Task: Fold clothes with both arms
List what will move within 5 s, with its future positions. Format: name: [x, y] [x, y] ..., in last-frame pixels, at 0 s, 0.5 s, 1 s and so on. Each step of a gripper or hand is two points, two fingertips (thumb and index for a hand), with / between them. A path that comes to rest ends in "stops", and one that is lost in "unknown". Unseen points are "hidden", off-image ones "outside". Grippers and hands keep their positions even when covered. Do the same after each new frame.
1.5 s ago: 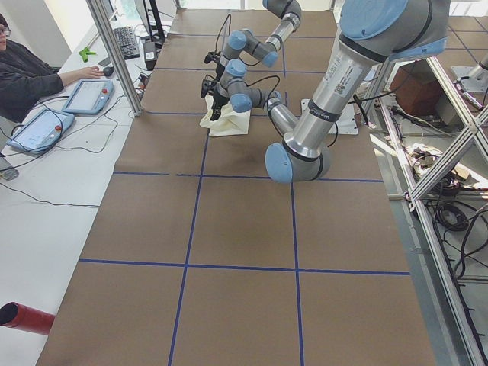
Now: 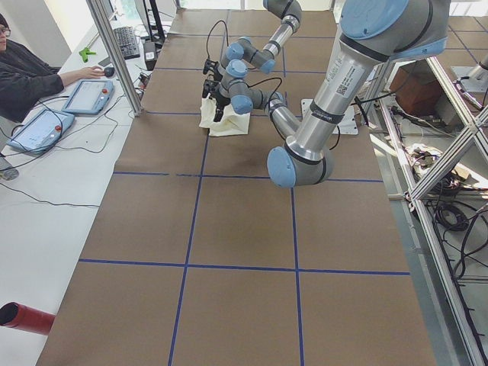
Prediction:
human hand: [98, 68]/[104, 71] [98, 68]/[104, 71] [99, 68]/[105, 71] [99, 67]/[105, 71] [99, 67]/[106, 72] [96, 66]/[102, 71] [90, 65]/[95, 69] [88, 65]/[92, 69] [86, 63]/[91, 67] [83, 59]/[89, 63] [82, 58]/[89, 63]
robot's left gripper: [215, 121]/[217, 107] [216, 121]/[218, 106] [230, 124]/[233, 109] [241, 127]/[243, 112] [244, 123]/[245, 115] [244, 123]/[245, 123] [246, 127]/[246, 126] [243, 124]/[246, 108] [242, 123]/[244, 105] [240, 129]/[242, 112] [243, 122]/[245, 105]
robot's right gripper: [210, 98]/[213, 87] [201, 90]/[205, 80] [198, 84]/[202, 75] stops

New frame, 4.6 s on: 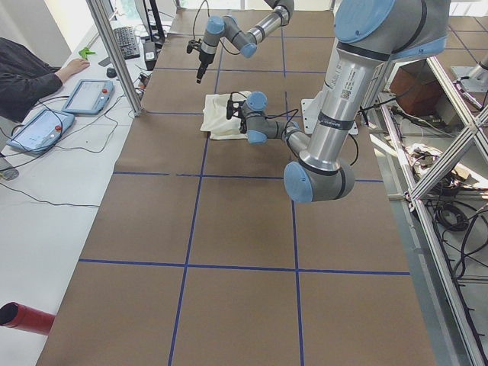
human hand: [82, 59]/[89, 63] [82, 58]/[89, 63] [80, 57]/[87, 61] [78, 56]/[84, 60] [76, 55]/[81, 58] [76, 56]/[83, 60] [78, 56]/[87, 61] [80, 56]/[90, 61] [79, 56]/[89, 61] [77, 54]/[86, 61] [75, 52]/[81, 58]
robot's left gripper: [241, 129]/[242, 112] [243, 120]/[245, 103] [244, 124]/[245, 108] [245, 131]/[246, 115] [244, 128]/[245, 111] [231, 125]/[234, 108] [215, 134]/[223, 119] [197, 171]/[210, 157] [197, 211]/[208, 192] [208, 247]/[220, 222] [218, 266]/[228, 240]
robot's right gripper: [199, 83]/[203, 74] [199, 83]/[203, 74] [199, 83]/[203, 74] [199, 83]/[203, 74] [199, 83]/[203, 74] [200, 67]/[204, 59] [210, 25]/[210, 16] [224, 3]/outside [241, 8]/[240, 1] [247, 10]/[245, 3] [247, 10]/[246, 3]

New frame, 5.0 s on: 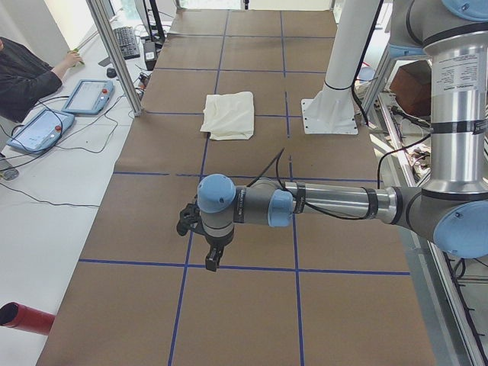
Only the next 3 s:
robot's left gripper: [216, 265]/[226, 238] [233, 273]/[241, 246] [230, 270]/[239, 243] stops

